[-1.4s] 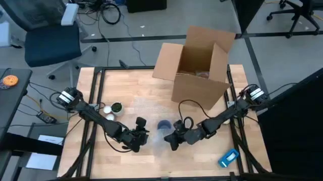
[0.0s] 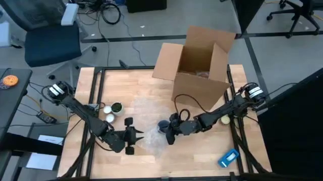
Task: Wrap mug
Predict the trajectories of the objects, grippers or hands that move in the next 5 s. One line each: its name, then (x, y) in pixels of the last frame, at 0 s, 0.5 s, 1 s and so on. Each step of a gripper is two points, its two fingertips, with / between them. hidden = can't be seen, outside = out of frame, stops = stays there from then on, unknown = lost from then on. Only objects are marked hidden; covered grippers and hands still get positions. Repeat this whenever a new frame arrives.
left gripper: (144, 137)/(144, 132) (146, 134)/(145, 129) (148, 131)/(146, 126) (150, 129)/(148, 125) (151, 131)/(150, 130) (152, 131)/(151, 130) (152, 131)/(151, 130) (153, 134)/(152, 133) (156, 141)/(155, 139) (158, 139)/(157, 138) (159, 139)/(159, 138)
right gripper: (159, 131)/(159, 129) (160, 133)/(160, 131) (160, 134)/(160, 133) (160, 136)/(160, 134) (162, 137)/(162, 135) (173, 140)/(173, 136) (190, 152)/(190, 147) (187, 127)/(190, 123) (178, 115)/(182, 112) (175, 118)/(177, 115) (181, 125)/(182, 121)

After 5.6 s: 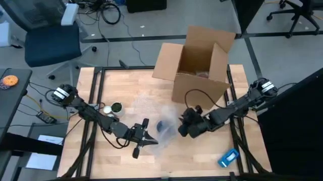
left gripper: (158, 144)/(158, 142) (159, 145)/(159, 143) (161, 144)/(160, 142) (163, 139)/(162, 137) (164, 132)/(164, 131) (165, 129)/(165, 128) (166, 127)/(165, 126) (166, 125)/(166, 124) (166, 124)/(166, 123) (166, 122)/(166, 121) (166, 120)/(166, 119)
right gripper: (179, 119)/(181, 116) (171, 115)/(174, 112) (165, 119)/(167, 116) (164, 126)/(165, 123) (168, 133)/(168, 130) (170, 137)/(169, 133) (170, 139)/(170, 135) (171, 140)/(170, 136) (172, 139)/(171, 136) (169, 137)/(169, 133) (165, 132)/(165, 129)

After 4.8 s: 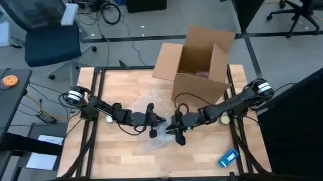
left gripper: (166, 121)/(166, 119) (167, 120)/(167, 118) (164, 119)/(164, 117) (155, 116)/(155, 112) (158, 128)/(158, 124) (147, 129)/(147, 126) (151, 133)/(151, 130) (157, 135)/(157, 132) (152, 131)/(151, 128) (147, 129)/(147, 125) (144, 130)/(144, 126)
right gripper: (166, 133)/(166, 129) (163, 131)/(163, 129) (161, 130)/(161, 128) (161, 131)/(161, 129) (163, 131)/(163, 129) (165, 133)/(165, 131) (163, 133)/(162, 131) (160, 134)/(160, 132) stops

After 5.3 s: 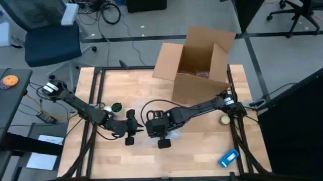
clear bubble wrap sheet: (156, 124) (156, 124) (156, 124) (156, 125) (156, 125) (157, 132) (157, 137) (156, 139) (150, 140) stops
left gripper: (144, 130)/(144, 127) (144, 130)/(144, 126) (144, 129)/(144, 126) (144, 129)/(144, 126) (152, 136)/(152, 132) (158, 140)/(158, 137) (157, 139)/(157, 137) (152, 136)/(152, 134) (132, 127)/(132, 125) (129, 128)/(129, 126) (132, 122)/(132, 120)
right gripper: (157, 134)/(156, 129) (159, 134)/(158, 129) (161, 134)/(160, 131) (163, 133)/(161, 129) (163, 135)/(161, 131) (163, 137)/(161, 134) (164, 138)/(161, 135) (164, 139)/(161, 135) (162, 138)/(159, 134) (160, 142)/(157, 138) (154, 147)/(151, 143)

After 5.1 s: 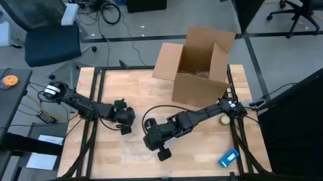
left gripper: (133, 121)/(133, 119) (129, 118)/(129, 116) (132, 122)/(132, 120) (134, 123)/(134, 121) (141, 120)/(141, 119) (145, 123)/(144, 122) (142, 129)/(142, 128) (144, 131)/(143, 130) (145, 133)/(144, 131) (145, 134)/(144, 132) (144, 136)/(144, 134)
right gripper: (152, 148)/(149, 144) (152, 155)/(148, 150) (152, 157)/(148, 152) (147, 163)/(145, 161) (136, 158)/(136, 156) (147, 128)/(146, 126) (151, 120)/(150, 119) (150, 127)/(148, 125) (148, 134)/(147, 132) (147, 135)/(146, 133) (149, 132)/(148, 131)

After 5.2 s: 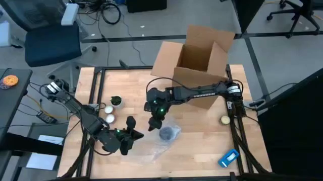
clear bubble wrap sheet: (153, 141) (153, 141) (152, 141) (152, 142) (152, 142) (151, 143) (151, 142) (152, 141) (152, 140) (155, 139) (159, 137)
left gripper: (144, 136)/(143, 135) (145, 135)/(144, 133) (144, 133)/(144, 130) (133, 131)/(136, 125) (136, 134)/(137, 127) (142, 138)/(143, 132) (143, 138)/(145, 133) (146, 134)/(147, 131) (148, 131)/(149, 129) (146, 127)/(146, 125) (142, 123)/(142, 120)
right gripper: (149, 131)/(148, 130) (147, 132)/(146, 130) (146, 130)/(145, 128) (144, 130)/(143, 129) (145, 135)/(144, 133) (149, 138)/(148, 136) (150, 139)/(149, 137) (150, 141)/(150, 138) (150, 142)/(150, 139) (151, 147)/(150, 143) (151, 152)/(150, 147)

